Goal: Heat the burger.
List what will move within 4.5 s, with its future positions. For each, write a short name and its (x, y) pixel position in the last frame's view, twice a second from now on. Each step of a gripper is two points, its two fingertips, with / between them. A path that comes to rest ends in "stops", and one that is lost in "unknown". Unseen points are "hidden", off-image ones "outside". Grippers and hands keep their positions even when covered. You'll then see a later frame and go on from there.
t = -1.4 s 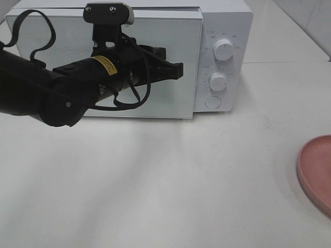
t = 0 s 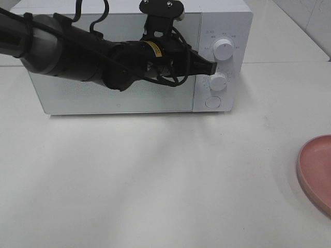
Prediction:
black robot gripper: (215, 68)/(195, 55) (198, 102)/(165, 86) (181, 137)/(134, 118) (150, 144)/(94, 125) (58, 132)/(29, 115) outside outside outside outside outside

